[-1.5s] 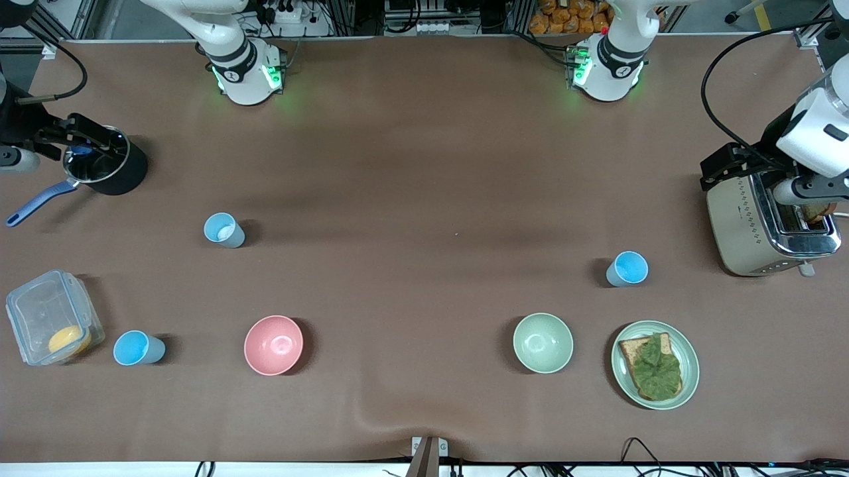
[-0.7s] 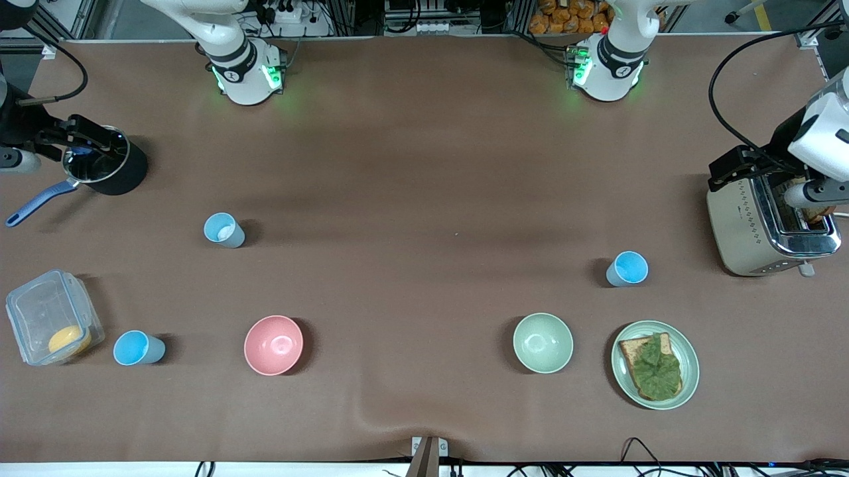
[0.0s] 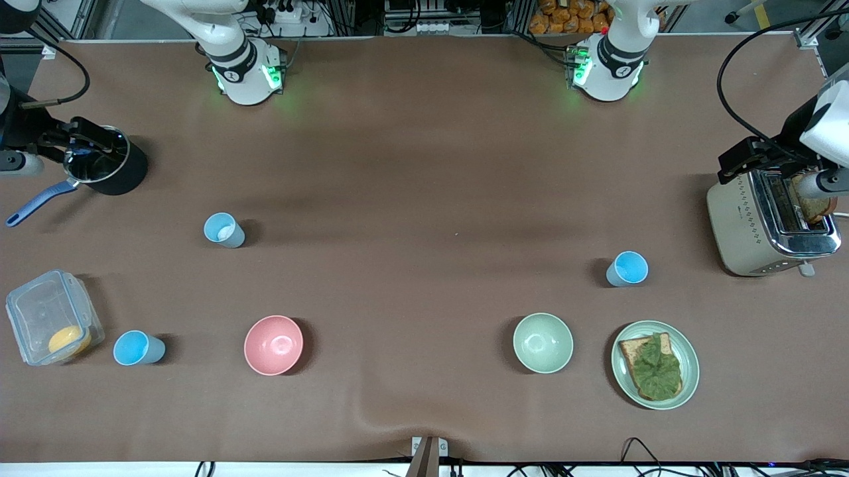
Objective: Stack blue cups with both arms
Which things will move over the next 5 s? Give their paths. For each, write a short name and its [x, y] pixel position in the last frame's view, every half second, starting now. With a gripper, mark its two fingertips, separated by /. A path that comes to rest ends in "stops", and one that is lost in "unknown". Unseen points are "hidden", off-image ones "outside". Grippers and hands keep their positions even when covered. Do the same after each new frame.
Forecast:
robot's left gripper: [723, 180]/[779, 175] [715, 187]/[771, 181] [704, 203]/[757, 198] [691, 238]/[741, 233] [673, 251]/[718, 247] [657, 266]/[697, 261] [642, 273]/[679, 269] [629, 272]/[663, 269] [628, 270]/[643, 268] [624, 272]/[625, 271] [629, 269]/[630, 268]
robot's right gripper: [66, 158]/[116, 156] [68, 159]/[119, 156] [72, 160]/[122, 156] [88, 174]/[136, 171] [133, 200]/[174, 197] [161, 220]/[198, 218] [174, 225]/[208, 224] [180, 227]/[213, 226] [198, 224]/[216, 223] [209, 224]/[210, 223] [213, 227]/[214, 227]

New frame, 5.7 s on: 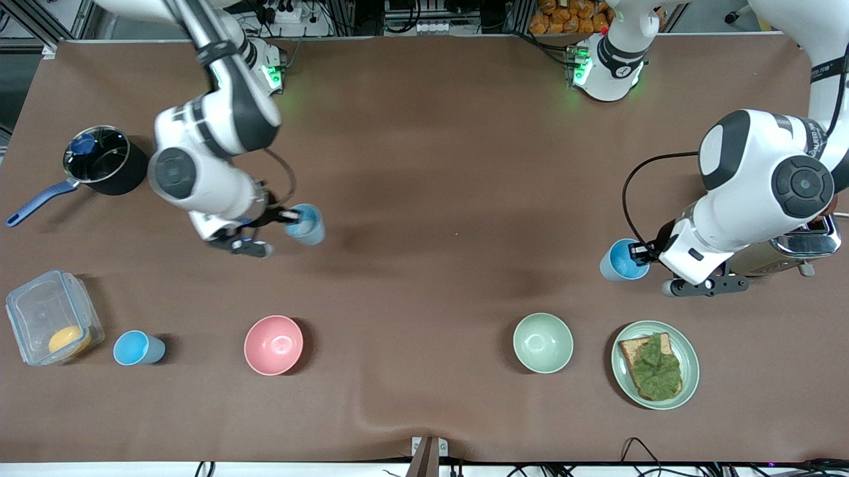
pale blue cup: [305, 224] [376, 214] [425, 211] [463, 209] stops
bright blue cup: [624, 260] [623, 261] [622, 261] [621, 261] [620, 262] [618, 263] [605, 259] [565, 248] [510, 230] [467, 213] [462, 205]
robot's left gripper: [639, 262]/[640, 262] [638, 263]/[639, 263] [635, 263]/[637, 263] [635, 263]/[637, 263] [635, 263]/[636, 263] [631, 265]/[632, 265] [626, 262]/[628, 262] [581, 251]/[582, 251] [511, 232]/[513, 231] [478, 212]/[479, 212] [472, 199]/[473, 199]
robot's right gripper: [287, 220]/[288, 220] [375, 206]/[376, 207] [431, 197]/[432, 197] [452, 199]/[453, 200] [445, 200]/[456, 207] [414, 196]/[445, 215] [308, 207]/[348, 220] [222, 204]/[265, 209] [142, 192]/[186, 198] [104, 196]/[149, 202] [85, 199]/[132, 200]

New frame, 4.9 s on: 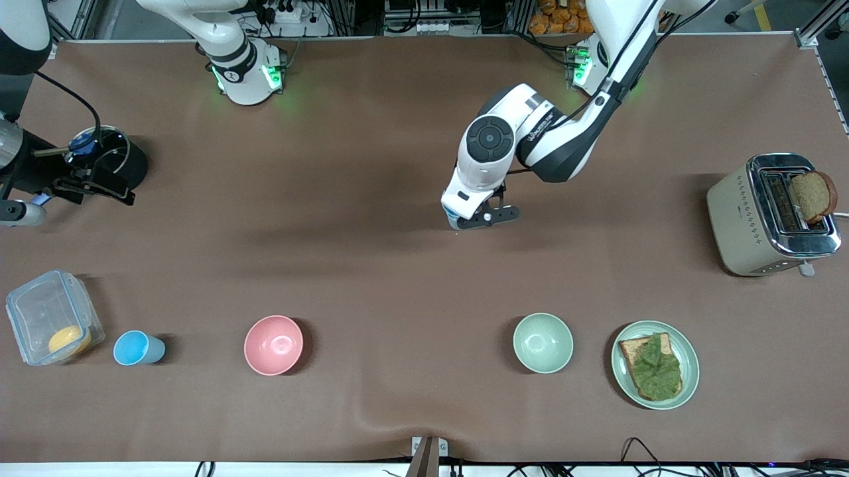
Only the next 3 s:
robot's left gripper: [471, 200]/[472, 200] [471, 200]/[473, 200] [463, 215]/[488, 209] [541, 239]/[583, 225] [649, 227]/[698, 216] [686, 203]/[739, 198] [687, 184]/[741, 179]

